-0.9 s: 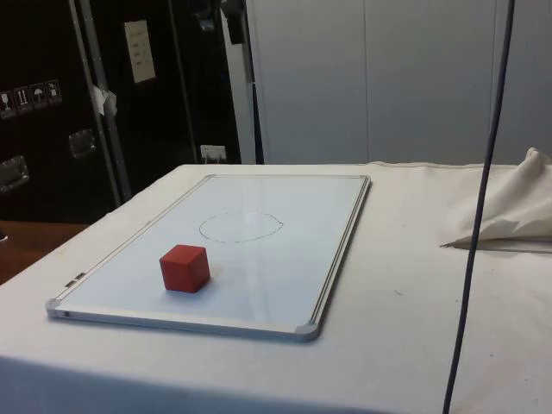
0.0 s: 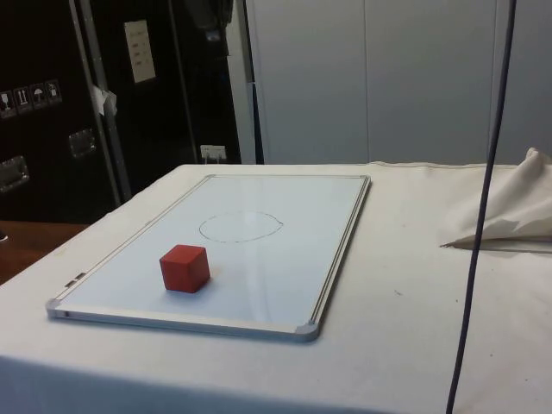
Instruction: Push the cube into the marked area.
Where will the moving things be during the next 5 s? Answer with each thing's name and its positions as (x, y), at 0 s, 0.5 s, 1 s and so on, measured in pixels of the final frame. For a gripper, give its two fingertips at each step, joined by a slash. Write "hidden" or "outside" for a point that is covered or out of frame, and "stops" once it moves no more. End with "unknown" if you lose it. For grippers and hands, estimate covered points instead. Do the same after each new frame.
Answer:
red cube: (185, 268) (185, 268) (185, 268) (185, 268) (185, 268) (185, 268) (185, 268) (185, 268) (185, 268) (193, 261) (205, 254)
black robot gripper: (217, 59)/(222, 57) (195, 63)/(199, 61) (176, 80)/(180, 78) (156, 108)/(161, 106) (135, 161)/(139, 160) (116, 213)/(120, 211) (119, 262)/(123, 260) (137, 298)/(141, 295) (153, 292)/(157, 289) (170, 282)/(174, 279) (190, 273)/(194, 271)

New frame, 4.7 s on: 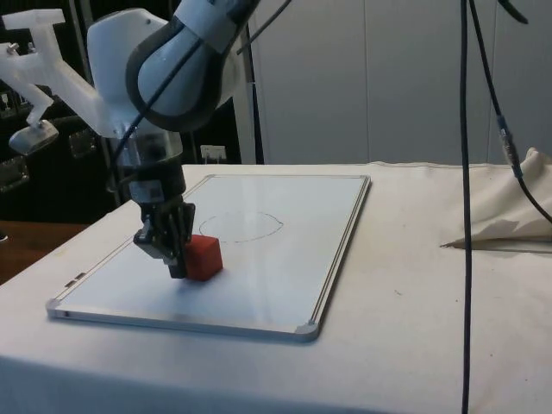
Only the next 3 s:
red cube: (199, 257) (209, 251) (217, 245) (221, 235) (224, 227) (231, 220) (233, 217)
black robot gripper: (177, 277)/(181, 274) (199, 271)/(202, 269) (218, 264)/(220, 262) (222, 253)/(224, 251) (216, 244)/(219, 241) (223, 233)/(226, 230) (223, 226)/(226, 223)

